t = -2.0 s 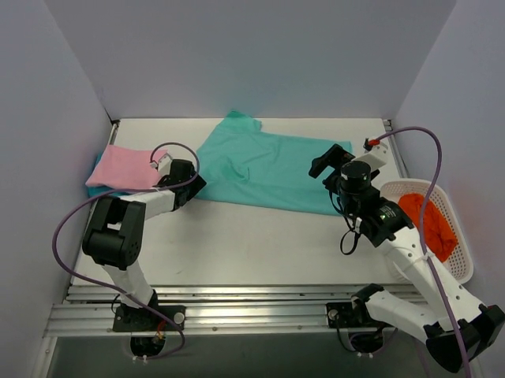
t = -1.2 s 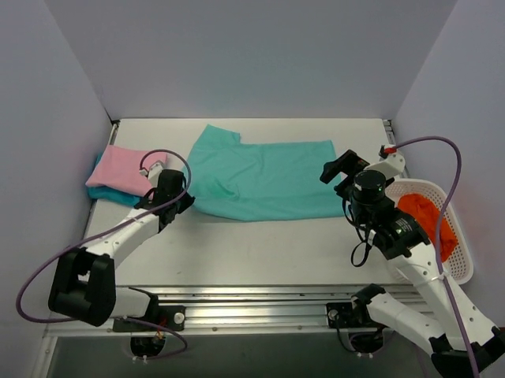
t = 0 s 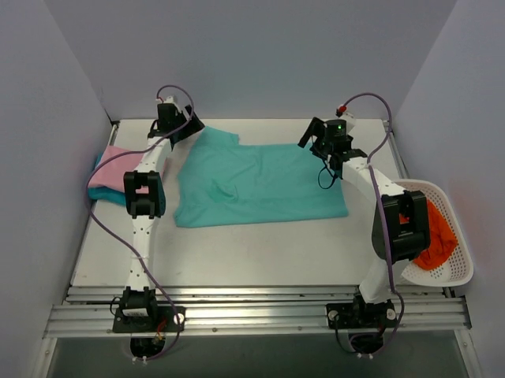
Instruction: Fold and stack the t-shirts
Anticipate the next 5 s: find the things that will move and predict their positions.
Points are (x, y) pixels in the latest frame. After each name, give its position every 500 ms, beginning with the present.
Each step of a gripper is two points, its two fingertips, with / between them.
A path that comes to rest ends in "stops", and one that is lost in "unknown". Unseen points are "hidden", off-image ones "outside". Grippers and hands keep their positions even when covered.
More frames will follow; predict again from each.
robot's left gripper: (188, 132)/(204, 123) (189, 129)/(204, 120) (210, 131)/(219, 125) (210, 131)/(210, 131) (211, 130)/(211, 130) (211, 130)/(211, 130) (211, 130)/(211, 130) (210, 130)/(210, 130) (209, 125)/(209, 125) (213, 126)/(213, 126) (204, 149)/(204, 149)
robot's right gripper: (303, 139)/(324, 150) (304, 135)/(324, 146) (306, 137)/(326, 149) (314, 139)/(333, 151) (322, 137)/(340, 149) (316, 133)/(331, 144) (321, 143)/(321, 143) (322, 140)/(322, 140) (323, 138)/(323, 138) (326, 137)/(326, 137) (332, 155)/(332, 155)

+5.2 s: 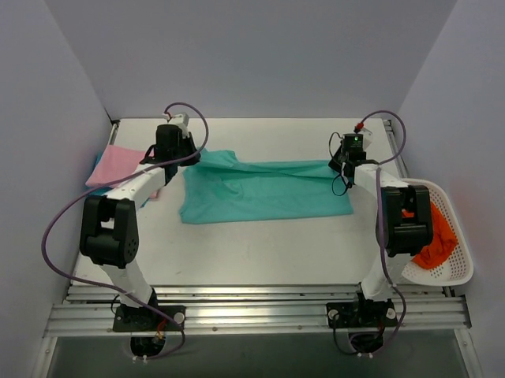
teal t-shirt: (264, 189) (266, 194) (267, 195) (267, 195) (267, 195) (267, 195) (267, 195) (267, 195) (278, 189) (283, 185) (283, 187)
robot's left gripper: (200, 154)/(200, 154) (206, 175)/(206, 175) (192, 202)/(219, 201) (189, 194)/(216, 190) stops
robot's right gripper: (333, 162)/(333, 162) (336, 175)/(336, 175) (334, 176)/(354, 192) (291, 152)/(314, 164) (333, 165)/(353, 180) (331, 176)/(350, 190) (335, 179)/(344, 186) (339, 181)/(339, 181) (341, 146)/(341, 146) (341, 136)/(341, 136) (359, 158)/(359, 158)

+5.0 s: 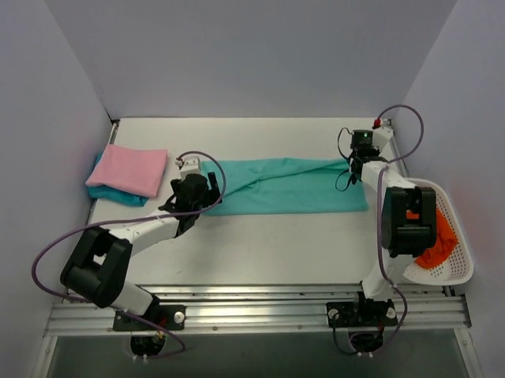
teal t-shirt: (283, 187) (286, 188) (289, 187) (293, 179) (288, 167) (281, 163) stops
robot's left gripper: (192, 195)/(217, 190) (193, 196)/(217, 191) (211, 208)/(223, 205) (229, 188)/(229, 188) (230, 134)/(230, 134) (193, 143)/(212, 133) (263, 198)/(283, 190) (302, 210)/(321, 199) (305, 224)/(324, 212) (309, 221)/(329, 208) (313, 220)/(330, 208)
robot's right gripper: (361, 161)/(361, 161) (355, 177)/(375, 193) (345, 161)/(367, 177) (357, 151)/(380, 170) (352, 154)/(374, 173) (347, 154)/(369, 172) (349, 159)/(372, 178) (361, 168)/(385, 188) (363, 170)/(387, 190) stops

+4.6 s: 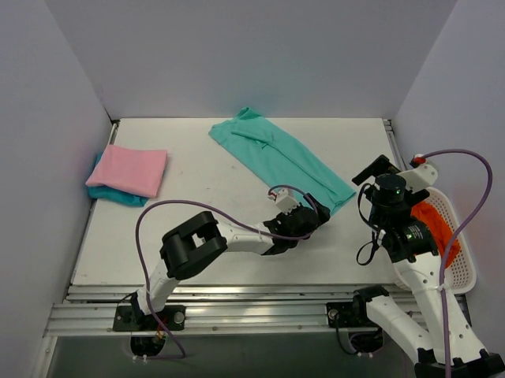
teal t-shirt: (282, 163) (282, 163) (283, 161) (269, 170) (244, 179) (237, 184) (237, 184) (237, 185) (240, 190) (242, 181) (242, 175)
robot's left gripper: (309, 221)/(329, 209) (315, 219)/(330, 207) (324, 214)/(324, 214) (281, 224)/(281, 224) (222, 230)/(222, 230) (205, 243)/(205, 243) (209, 241)/(209, 241) (206, 243)/(206, 243) (208, 251)/(208, 251) (210, 222)/(210, 222) (214, 195)/(214, 195)
robot's right gripper: (366, 170)/(390, 190) (366, 170)/(391, 190) (367, 170)/(392, 191) (357, 173)/(382, 192) (285, 207)/(310, 213) (266, 240)/(290, 243) (258, 247)/(274, 250) (264, 250)/(264, 250) (268, 258)/(268, 258) (267, 226)/(267, 226) (268, 189)/(268, 189)

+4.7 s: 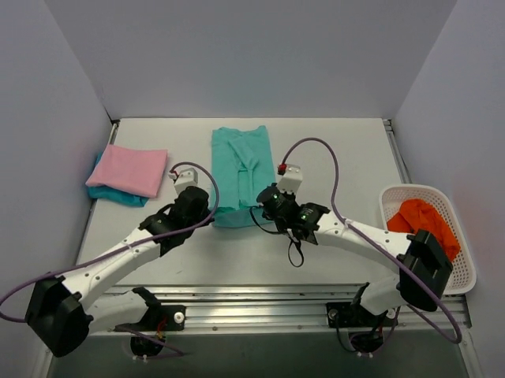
teal t-shirt: (242, 178) (242, 172) (242, 169) (243, 168) (243, 168) (244, 168) (245, 178) (242, 186) (240, 180) (240, 167) (239, 158)
robot's left gripper: (209, 211)/(209, 211) (214, 167)/(223, 164) (186, 172)/(208, 162) (192, 216)/(212, 204) (204, 205)/(221, 193) (212, 204)/(217, 200) (213, 208)/(213, 208) (206, 212)/(206, 212) (207, 186)/(207, 186) (206, 161)/(206, 161) (185, 142)/(197, 127)
robot's right gripper: (268, 204)/(268, 204) (265, 171)/(277, 174) (271, 156)/(296, 163) (272, 220)/(296, 227) (251, 202)/(269, 209) (260, 208)/(262, 208) (265, 216)/(265, 216) (267, 223)/(267, 223) (264, 183)/(264, 183) (261, 160)/(261, 161) (284, 140)/(304, 150)

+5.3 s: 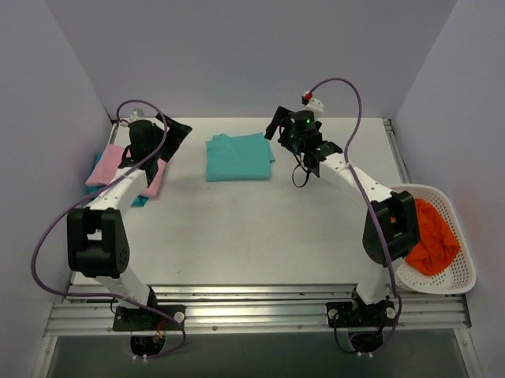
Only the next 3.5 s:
teal t-shirt: (239, 158) (239, 158) (239, 158) (237, 148) (208, 141) (166, 151) (136, 167) (134, 168)
robot's left gripper: (179, 146)/(191, 128) (224, 195)/(234, 174) (232, 189)/(236, 167) (227, 163)/(227, 163) (194, 132)/(194, 132) (136, 129)/(136, 129) (104, 192)/(119, 171) (108, 181)/(126, 159)
robot's right gripper: (269, 129)/(292, 137) (293, 154)/(319, 165) (310, 159)/(337, 170) (311, 159)/(338, 170) (319, 156)/(346, 168) (310, 162)/(336, 172) (306, 164)/(332, 173) (305, 171)/(330, 177)

